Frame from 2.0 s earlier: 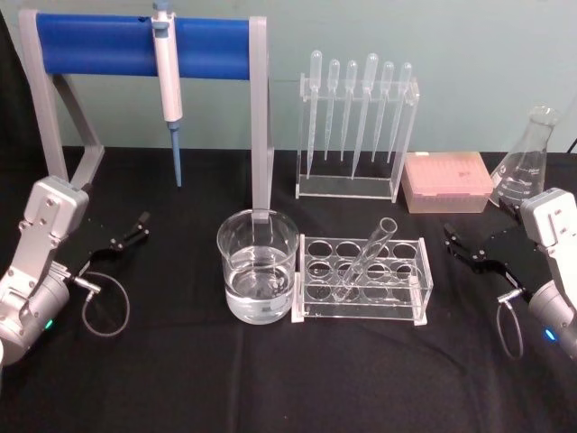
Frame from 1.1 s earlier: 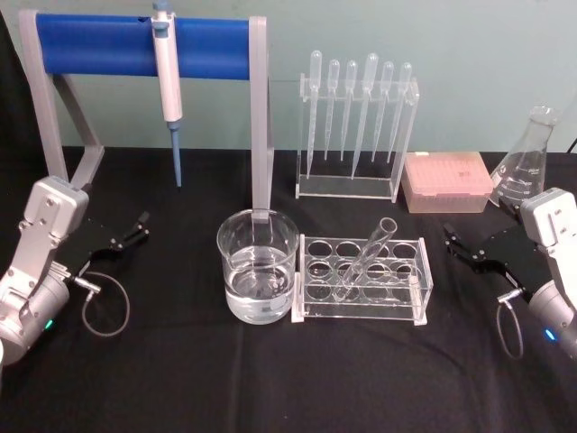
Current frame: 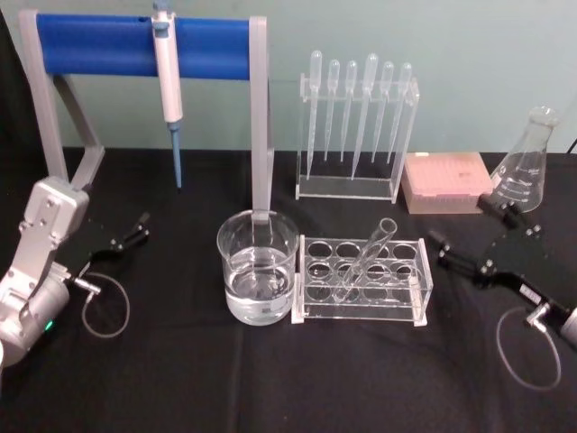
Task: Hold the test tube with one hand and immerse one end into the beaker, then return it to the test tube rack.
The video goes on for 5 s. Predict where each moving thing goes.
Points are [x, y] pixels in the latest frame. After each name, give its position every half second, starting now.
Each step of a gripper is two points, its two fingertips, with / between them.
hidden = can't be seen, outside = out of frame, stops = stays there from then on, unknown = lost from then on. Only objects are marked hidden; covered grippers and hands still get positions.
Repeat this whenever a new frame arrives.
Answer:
glass test tube: [363, 260] [363, 260] [363, 260] [363, 260] [363, 260] [363, 260] [364, 255] [370, 227] [376, 200] [379, 186] [380, 176]
robot's right gripper: [432, 239]/[479, 204] [400, 274]/[441, 235] [359, 268]/[398, 228] [352, 266]/[391, 226] [355, 260]/[387, 229] [367, 251]/[380, 238] [369, 249]/[379, 240] [377, 216]/[386, 207] [380, 183]/[388, 172] [385, 147]/[393, 137] [384, 146]/[391, 136]

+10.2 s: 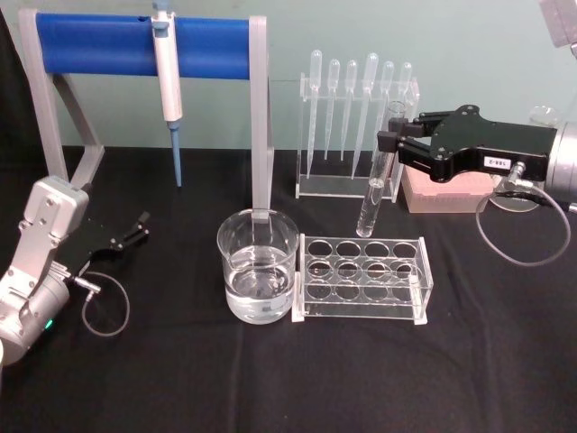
glass test tube: [380, 170] [380, 170] [380, 170] [380, 170] [380, 170] [346, 155] [292, 150] [270, 184] [266, 208] [263, 222] [261, 234]
robot's right gripper: [385, 145]/[392, 135] [385, 144]/[392, 134] [385, 144]/[392, 134] [385, 145]/[392, 134] [385, 145]/[392, 134] [352, 127]/[359, 117] [291, 118]/[297, 106] [269, 162]/[275, 150] [263, 189]/[269, 177] [257, 209]/[263, 198] [258, 215]/[264, 204]

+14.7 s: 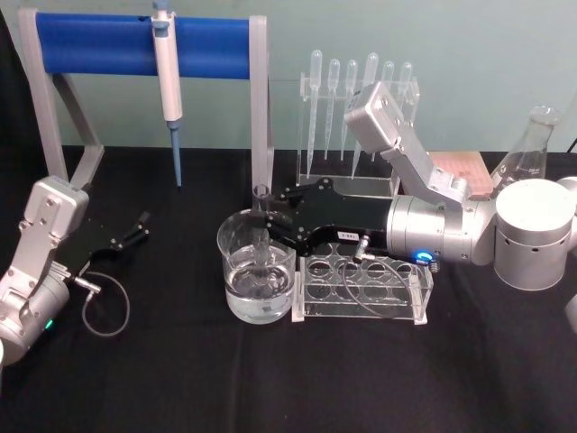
glass test tube: [261, 239] [261, 239] [261, 239] [261, 239] [260, 238] [261, 211] [275, 170] [317, 161] [353, 194] [362, 209] [359, 220]
robot's right gripper: [258, 221]/[264, 209] [258, 221]/[264, 209] [258, 221]/[264, 209] [258, 221]/[264, 209] [258, 221]/[264, 209] [255, 196]/[261, 184] [267, 143]/[275, 130] [322, 143]/[331, 129] [356, 179]/[366, 166] [364, 191]/[373, 180] [358, 202]/[368, 191]

